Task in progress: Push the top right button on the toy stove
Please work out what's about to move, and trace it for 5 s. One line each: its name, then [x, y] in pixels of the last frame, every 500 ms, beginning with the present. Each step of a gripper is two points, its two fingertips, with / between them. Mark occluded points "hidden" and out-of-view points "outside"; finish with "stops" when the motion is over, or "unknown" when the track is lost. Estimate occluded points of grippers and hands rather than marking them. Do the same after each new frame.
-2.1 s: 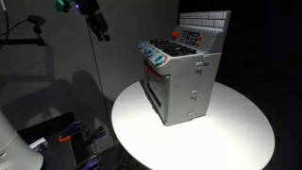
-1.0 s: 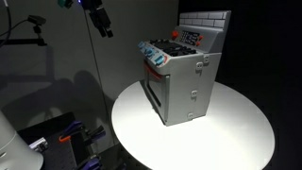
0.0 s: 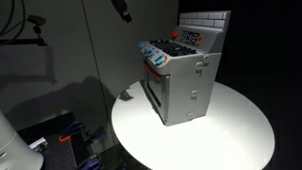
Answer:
gripper: [130, 22]/[126, 21] [140, 23]/[138, 21] [149, 25]/[148, 23] [151, 24]/[149, 23] [151, 25]/[150, 23] [155, 22]/[154, 20] [167, 19]/[165, 17] [179, 25]/[177, 22] [186, 31]/[184, 27] stops

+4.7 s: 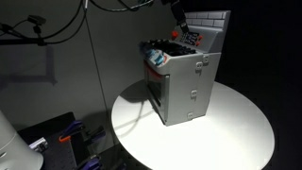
gripper: [187, 32]/[184, 28] [189, 32]/[187, 27] [193, 34]/[191, 29] [195, 37]/[192, 32] [199, 39]/[196, 34] [200, 40]/[198, 35] [201, 41]/[198, 36] stops

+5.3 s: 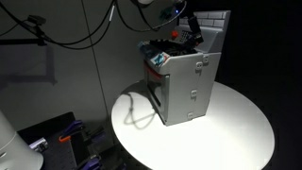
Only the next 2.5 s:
gripper: [201, 42]/[199, 37] [202, 43]/[200, 37] [202, 43]/[200, 37] [195, 42]/[194, 37] [184, 37]/[182, 33] [167, 32]/[164, 28]

